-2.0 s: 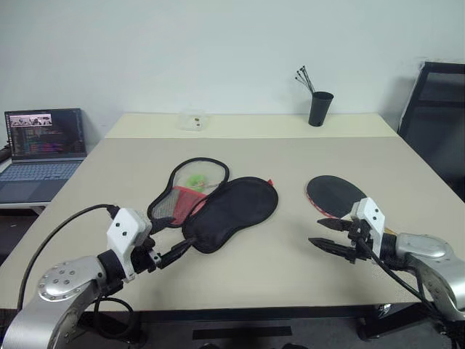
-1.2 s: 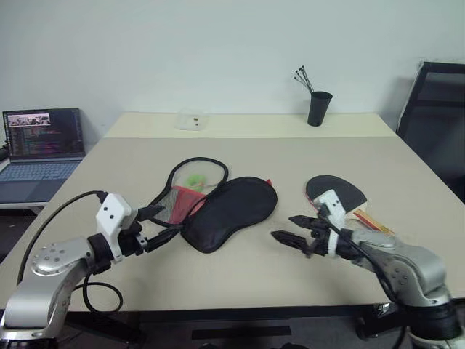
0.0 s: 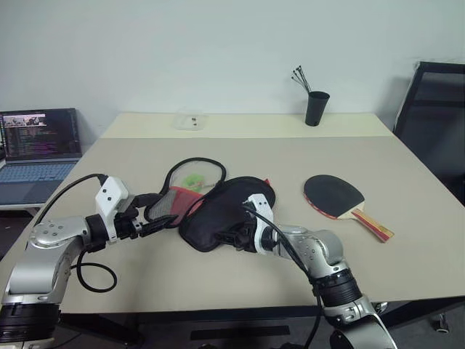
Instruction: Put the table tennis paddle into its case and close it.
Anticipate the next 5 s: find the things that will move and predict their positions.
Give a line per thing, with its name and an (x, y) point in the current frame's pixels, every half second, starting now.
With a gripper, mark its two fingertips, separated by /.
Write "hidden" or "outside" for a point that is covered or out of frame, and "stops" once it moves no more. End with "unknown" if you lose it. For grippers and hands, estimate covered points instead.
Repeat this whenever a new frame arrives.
black and red paddle case: (211, 202) (210, 201) (227, 201) (240, 207) stops
green zipper pull charm: (194, 182) (192, 182) (198, 184) (209, 185) stops
left gripper: (164, 196)/(179, 215) (166, 200)/(181, 221) (182, 204)/(195, 225) (206, 197)/(217, 221) (208, 200)/(217, 224) (215, 200)/(225, 225) (219, 201)/(228, 225) (213, 205)/(222, 229) (206, 208)/(215, 232) (205, 207)/(216, 230) (208, 205)/(219, 229)
right gripper: (219, 232)/(214, 235) (226, 228)/(224, 230) (260, 212)/(259, 214) (280, 217)/(279, 220) (306, 204)/(297, 215) (356, 199)/(337, 210) (360, 207)/(340, 219) (348, 201)/(329, 213) (333, 188)/(312, 201) (303, 213)/(288, 219) (280, 220)/(271, 223)

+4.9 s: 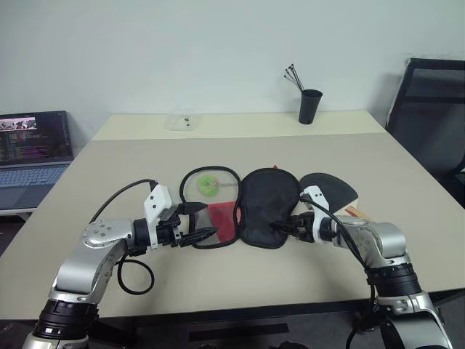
table tennis paddle: (339, 201) (339, 201) (339, 201) (339, 201) (337, 201) (335, 201) (346, 183) (283, 172) (272, 182) (269, 188) (268, 191)
right gripper: (278, 222)/(270, 225) (286, 214)/(278, 218) (293, 207)/(287, 211) (312, 198)/(300, 207) (334, 203)/(319, 212) (355, 208)/(338, 218) (360, 197)/(352, 201) (293, 192)/(286, 195) (281, 201)/(274, 204) (278, 206)/(271, 208) (278, 207)/(270, 210)

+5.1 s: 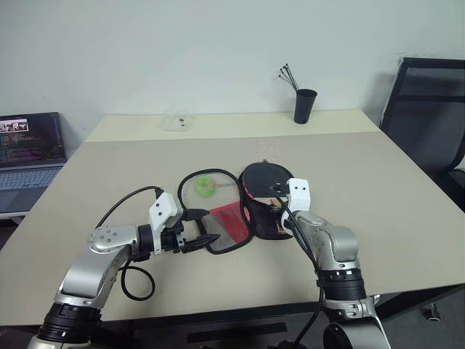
black and red paddle case: (241, 206) (241, 206) (241, 206) (250, 204) (264, 201) (273, 199) (271, 199) (270, 199) (262, 202) (246, 212) (230, 222)
table tennis paddle: (268, 192) (269, 193) (269, 193) (270, 193) (271, 193) (272, 193) (271, 193) (269, 193) (262, 197) (247, 207) (231, 217)
green zipper pull charm: (206, 186) (206, 186) (206, 186) (208, 186) (210, 185) (210, 184) (208, 185) (207, 185) (204, 186) (198, 188) (193, 190)
left gripper: (210, 212)/(221, 236) (194, 211)/(206, 233) (172, 216)/(179, 225) (196, 209)/(198, 212) (240, 196)/(243, 198) (259, 189)/(260, 191) (238, 190)/(240, 192) (218, 191)/(220, 194) (206, 198)/(208, 201) (199, 214)/(201, 217) (192, 230)/(193, 233)
right gripper: (278, 207)/(270, 210) (268, 190)/(256, 203) (278, 183)/(268, 207) (288, 180)/(277, 205) (299, 176)/(287, 198) (313, 175)/(296, 192) (306, 185)/(289, 198) (298, 194)/(282, 203) (278, 206)/(272, 210) (259, 218)/(255, 222) (240, 230)/(238, 233)

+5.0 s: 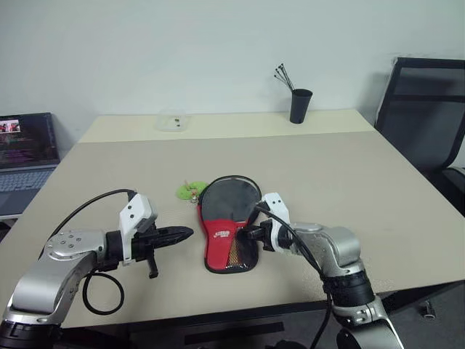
black and red paddle case: (230, 222) (241, 243) (243, 249) (243, 249) (243, 249) (243, 249) (243, 249) (243, 249) (243, 249) (244, 249) (247, 249)
table tennis paddle: (231, 217) (242, 236) (245, 241) stops
green zipper pull charm: (193, 190) (196, 195) (198, 198) (198, 198) (198, 198) (200, 197) (202, 196) (204, 196) (204, 195) (211, 190) (237, 182)
left gripper: (192, 230)/(193, 233) (194, 236)/(195, 238) (196, 235)/(198, 238) (194, 229)/(195, 232) (182, 215)/(186, 219) (173, 195)/(190, 207) (187, 194)/(207, 203) (199, 196)/(209, 204) (201, 199)/(204, 201) (208, 193)/(210, 195) (232, 185)/(234, 187)
right gripper: (240, 230)/(238, 233) (253, 249)/(250, 252) (258, 253)/(253, 258) (265, 237)/(250, 250) (252, 207)/(236, 228) (235, 214)/(218, 234) (235, 214)/(217, 234) (236, 215)/(217, 235) (236, 225)/(219, 244) (236, 224)/(218, 242) (239, 225)/(222, 243)

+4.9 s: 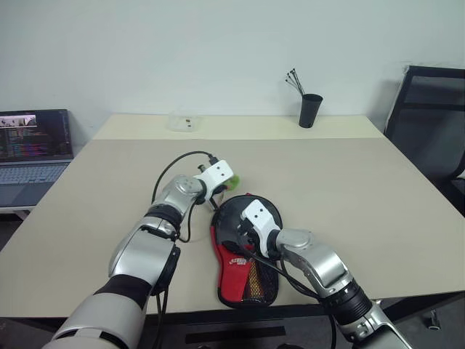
green zipper pull charm: (228, 183) (271, 178) (293, 181) (283, 187) (278, 187) (277, 187) (273, 186) (272, 186) (274, 185) (275, 185) (290, 198)
left gripper: (225, 186)/(227, 188) (263, 182)/(265, 184) (283, 184)/(285, 186) (285, 178)/(297, 194) (259, 167)/(274, 187) (237, 174)/(251, 195) (234, 193)/(247, 216) (232, 206)/(246, 227) (243, 209)/(254, 233) (253, 213)/(262, 239) (257, 217)/(264, 244)
right gripper: (239, 225)/(222, 243) (240, 226)/(223, 244) (240, 226)/(224, 244) (239, 227)/(223, 245) (246, 226)/(229, 245) (269, 209)/(249, 226) (288, 177)/(269, 184) (280, 180)/(268, 187) (276, 184)/(267, 190) (272, 188)/(267, 193) (289, 202)/(284, 205)

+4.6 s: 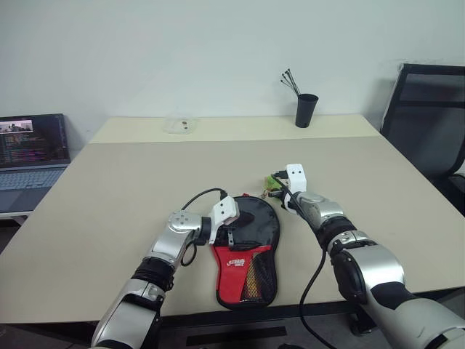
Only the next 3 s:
black and red paddle case: (245, 251) (248, 252) (251, 252) (254, 253) stops
table tennis paddle: (246, 242) (249, 243) (253, 244) (255, 245) stops
green zipper pull charm: (276, 184) (293, 201) (310, 218) (311, 261) (308, 308) (297, 329) (281, 316)
left gripper: (254, 217)/(262, 243) (258, 218)/(265, 244) (261, 219)/(268, 246) (264, 217)/(271, 244) (267, 215)/(274, 242) stops
right gripper: (273, 190)/(268, 193) (293, 205)/(289, 208) (313, 220)/(309, 223) (314, 264)/(311, 268) (307, 317)/(304, 321) (301, 342)/(297, 346) (299, 299)/(299, 334)

